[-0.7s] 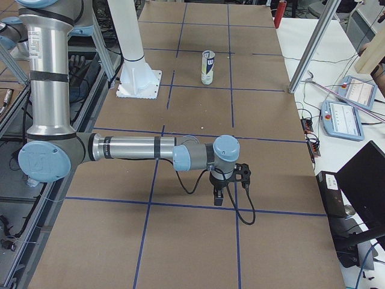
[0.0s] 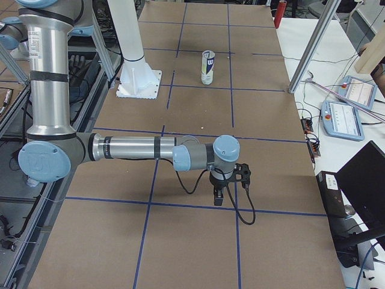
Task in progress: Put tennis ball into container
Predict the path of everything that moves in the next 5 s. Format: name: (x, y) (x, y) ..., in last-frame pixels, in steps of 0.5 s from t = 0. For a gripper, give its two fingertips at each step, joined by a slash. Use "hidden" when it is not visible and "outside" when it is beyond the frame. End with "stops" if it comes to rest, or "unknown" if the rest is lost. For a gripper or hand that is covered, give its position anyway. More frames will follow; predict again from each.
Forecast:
left gripper: outside outside (217, 12)/(217, 8) (215, 32)/(215, 27) (214, 42)/(214, 38) (212, 52)/(212, 48) (210, 57)/(210, 52) (209, 60)/(209, 55) (209, 62)/(209, 57) (210, 61)/(210, 56) (213, 47)/(213, 42)

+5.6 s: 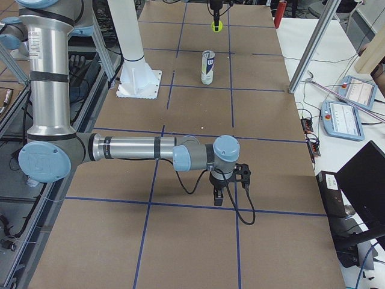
yellow tennis ball: (217, 26) (214, 32) (213, 37) (211, 42) (209, 48) (209, 54) (208, 58) stops
left gripper: (217, 31)/(217, 25) (215, 36)/(215, 31) (213, 41)/(213, 36) (212, 47)/(212, 41) (210, 52)/(210, 46) (209, 49)/(209, 44) (212, 41)/(212, 36) (228, 19)/(228, 15) outside outside outside

